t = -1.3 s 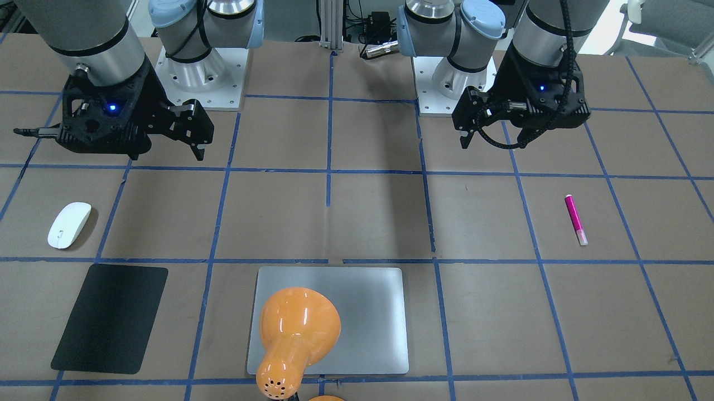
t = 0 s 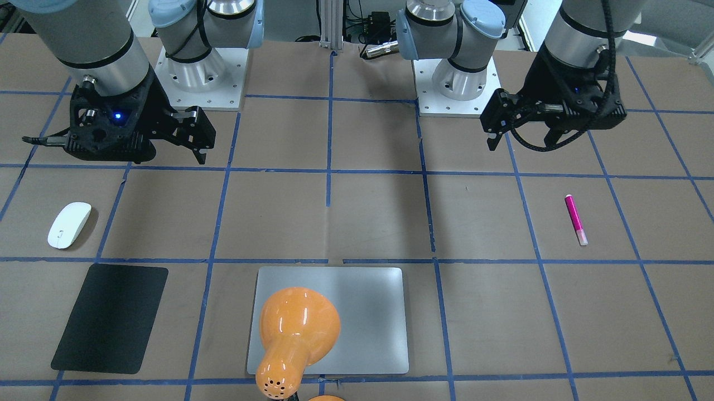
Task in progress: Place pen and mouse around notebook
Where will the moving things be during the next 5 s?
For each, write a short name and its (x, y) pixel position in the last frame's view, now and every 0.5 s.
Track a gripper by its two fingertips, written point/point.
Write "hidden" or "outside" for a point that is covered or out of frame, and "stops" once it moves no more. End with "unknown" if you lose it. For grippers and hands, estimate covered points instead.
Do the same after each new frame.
white computer mouse: (69, 225) (69, 225) (69, 225) (69, 225) (69, 225) (69, 225) (63, 227) (60, 233) (75, 270) (91, 308) (106, 312)
pink pen: (576, 219) (576, 219) (576, 219) (576, 219) (576, 219) (576, 219) (584, 220) (588, 220) (552, 217) (516, 215) (420, 217)
robot's left gripper: (542, 147)/(490, 148) (615, 159)/(565, 155) (636, 190)/(596, 186) (596, 203)/(562, 199) (591, 210)/(560, 208) (587, 212)/(561, 211) (577, 213)/(571, 212) (586, 209)/(580, 210) (550, 207)/(545, 210) (479, 206)/(475, 212) (392, 211)/(389, 218)
robot's right gripper: (202, 161)/(143, 160) (180, 170)/(124, 168) (107, 202)/(56, 202) (80, 222)/(37, 218) (83, 225)/(42, 222) (89, 224)/(49, 221) (86, 224)/(57, 222) (77, 230)/(49, 229) (107, 279)/(75, 280) (116, 314)/(85, 314) (129, 307)/(100, 306)

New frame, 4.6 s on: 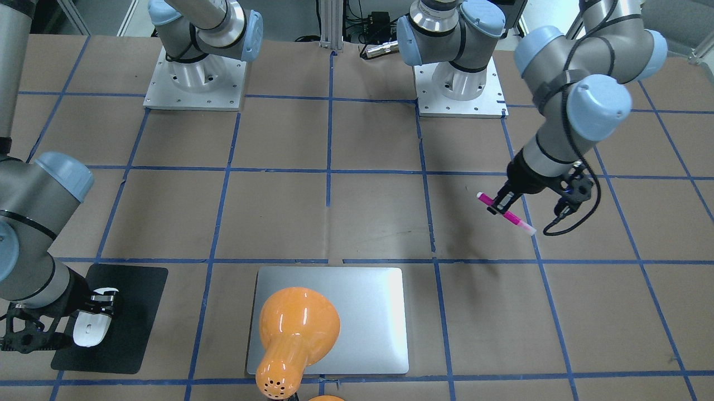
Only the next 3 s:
white computer mouse: (95, 317) (110, 310) stops
pink pen: (507, 214) (388, 218) (366, 220) (349, 222) (332, 224) stops
robot's left gripper: (454, 207)/(451, 213) (375, 214)/(373, 220) (337, 213)/(336, 220) (323, 220)/(322, 227) (325, 208)/(319, 233) (371, 183)/(337, 202) (449, 167)/(404, 171)
robot's right gripper: (120, 313)/(90, 312) (129, 307)/(100, 306) (125, 307)/(77, 306) (125, 290)/(74, 289) (136, 258)/(82, 256) (191, 208)/(133, 204) (215, 158)/(155, 156)

